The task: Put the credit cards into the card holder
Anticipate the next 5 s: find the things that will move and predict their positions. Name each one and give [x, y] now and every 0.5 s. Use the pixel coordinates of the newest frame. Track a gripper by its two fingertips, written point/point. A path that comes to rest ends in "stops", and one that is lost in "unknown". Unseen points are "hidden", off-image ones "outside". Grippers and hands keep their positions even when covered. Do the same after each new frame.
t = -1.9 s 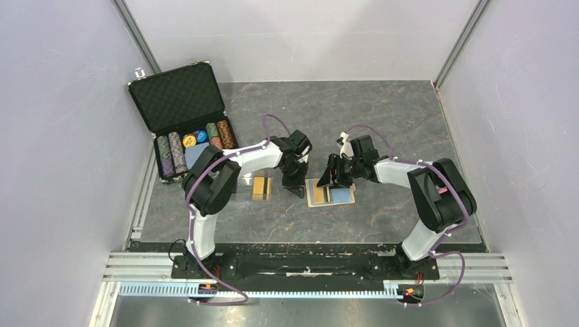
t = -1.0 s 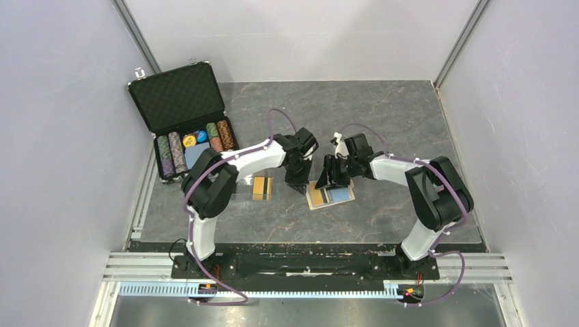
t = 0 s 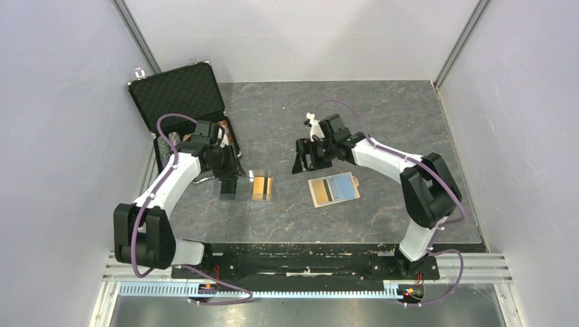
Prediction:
clear tray with black and gold cards: [246, 186] [246, 186] [248, 185] [264, 181] [284, 176] stops
black credit card: [229, 186] [229, 186] [231, 185] [247, 182] [266, 179] stops
robot's left gripper: [238, 177]/[245, 174] [207, 183]/[218, 181] [214, 189]/[220, 188] [237, 186]/[237, 186] [259, 183]/[259, 183] [260, 186]/[262, 185] stops
robot's right gripper: [294, 172]/[309, 169] [267, 188]/[281, 183] [274, 184]/[285, 180] [273, 169]/[283, 164] [272, 172]/[277, 170] [277, 181]/[281, 179] [276, 182]/[276, 182] [276, 182]/[276, 182] [276, 180]/[276, 180] [270, 178]/[270, 178] [268, 179]/[271, 179]

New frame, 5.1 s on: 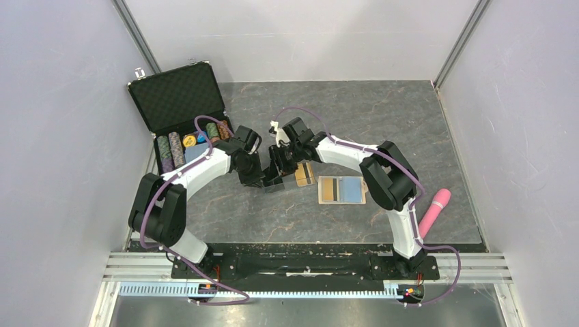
clear tray with black and gold cards: [288, 176] [287, 176] [287, 176] [291, 178] [290, 178] [280, 179] [275, 177] stops
black credit card: [270, 176] [269, 176] [269, 175] [272, 175] [270, 174] [268, 166] [296, 154] [308, 156] stops
robot's left gripper: [263, 186]/[263, 186] [263, 186]/[263, 186] [263, 186]/[263, 186] [263, 186]/[263, 186] [264, 186]/[264, 186] [249, 185]/[251, 185] [263, 163]/[270, 162] [300, 160]/[302, 158] [295, 157]/[298, 155] [304, 154]/[305, 153] [306, 156]/[306, 156]
robot's right gripper: [268, 180]/[273, 179] [273, 182]/[276, 181] [270, 179]/[271, 179] [265, 184]/[270, 183] [270, 186]/[270, 186] [270, 170]/[270, 170] [300, 164]/[300, 164] [307, 165]/[307, 165] [310, 162]/[310, 162] stops

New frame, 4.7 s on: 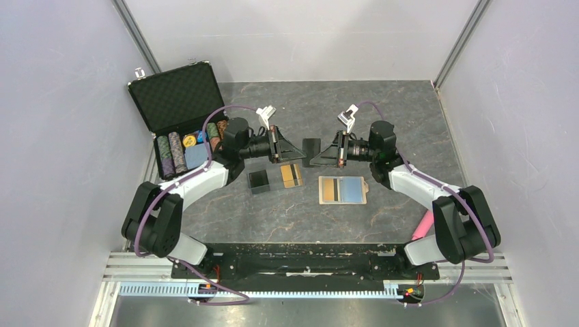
black credit card: [311, 153] [309, 158] [318, 171] [332, 185] [336, 184] [334, 185] [333, 185] [334, 184] [333, 185] [334, 187] [338, 187]
robot's left gripper: [305, 155]/[306, 155] [305, 158]/[305, 158] [315, 174]/[315, 174] [330, 185]/[330, 185] [333, 184]/[333, 184] [332, 184]/[332, 184] [331, 185]/[331, 185] [331, 184]/[331, 184] [330, 184]/[330, 184] [331, 187]/[331, 187] [336, 186]/[336, 186]
robot's right gripper: [311, 162]/[311, 162] [314, 166]/[319, 167] [347, 172]/[362, 175] [357, 190]/[369, 195] [355, 194]/[362, 197] stops

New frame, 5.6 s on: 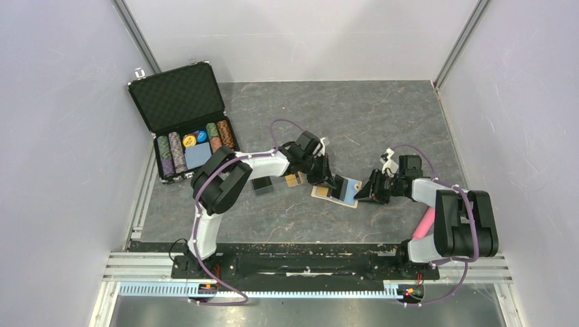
tan card holder with blue sleeves: [337, 190] [335, 192] [333, 192] [325, 191] [324, 189] [328, 192] [332, 194] stops
clear tray with black and gold cards: [278, 178] [278, 178] [278, 178] [273, 177] [258, 176] [251, 177] stops
robot's left gripper: [336, 188]/[336, 188] [337, 194]/[341, 194] [334, 194]/[345, 195] [313, 184]/[332, 188] [288, 179]/[305, 180] [311, 189]/[318, 189] [311, 195]/[321, 194] [313, 193]/[321, 192] [316, 192]/[321, 191] [316, 193]/[320, 193] [317, 190]/[326, 191]
robot's right gripper: [355, 197]/[358, 199] [355, 197]/[358, 199] [355, 198]/[357, 199] [357, 198]/[358, 199] [358, 197]/[359, 197] [356, 193]/[357, 193] [350, 181]/[351, 181] [335, 193]/[335, 193] [332, 195]/[332, 195] stops

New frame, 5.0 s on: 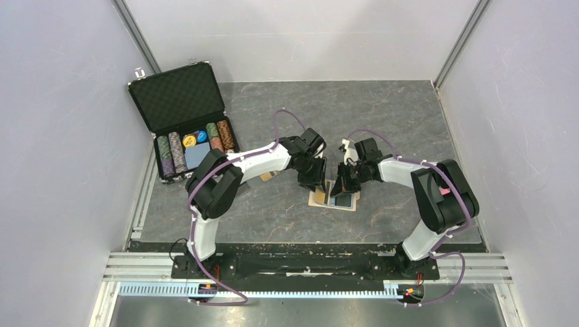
tan card holder with blue sleeves: [333, 194] [333, 194] [333, 194] [333, 194] [332, 194] [327, 193] [321, 191] [316, 188] stops
robot's left gripper: [317, 191]/[324, 191] [317, 189]/[329, 192] [313, 194]/[322, 197] [317, 195]/[319, 196] [324, 194]/[324, 194] [316, 188]/[316, 188] [309, 186]/[321, 189] [324, 191]/[338, 195] [309, 192]/[327, 197] [296, 191]/[313, 191] [266, 171]/[280, 164]
robot's right gripper: [331, 195]/[331, 195] [331, 195]/[331, 195] [331, 195]/[331, 195] [331, 195]/[331, 195] [331, 195]/[331, 195] [330, 188]/[330, 188] [332, 183]/[332, 183] [338, 175]/[340, 175] [335, 177]/[337, 177] [329, 180]/[331, 180] [314, 163]/[318, 163]

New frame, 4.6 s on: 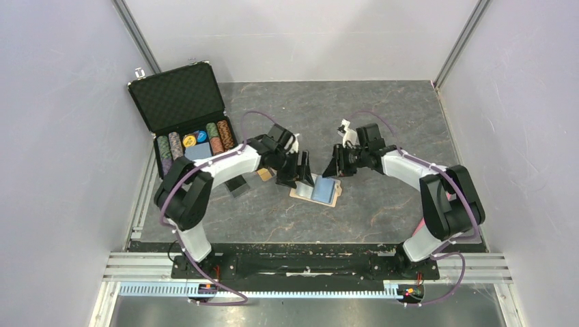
tan card holder with blue sleeves: [316, 188] [316, 188] [316, 188] [324, 190] [348, 195] [354, 197] [359, 198] stops
clear tray with black and gold cards: [250, 177] [249, 175] [250, 173] [264, 174] [295, 178] [303, 178] [308, 178] stops
robot's left gripper: [296, 186]/[312, 184] [245, 171]/[261, 161] [220, 186]/[234, 179] [234, 185]/[235, 185] [267, 180]/[268, 180] [278, 185]/[281, 183] [284, 187]/[287, 186] stops
robot's right gripper: [323, 175]/[326, 176] [313, 162]/[317, 162] [313, 164]/[316, 164] [313, 166]/[317, 166] [309, 164]/[312, 164] [298, 177]/[303, 177] [295, 181]/[304, 180] [292, 183]/[297, 182] [290, 185]/[293, 185] [298, 184]/[305, 182] [290, 186]/[298, 184]

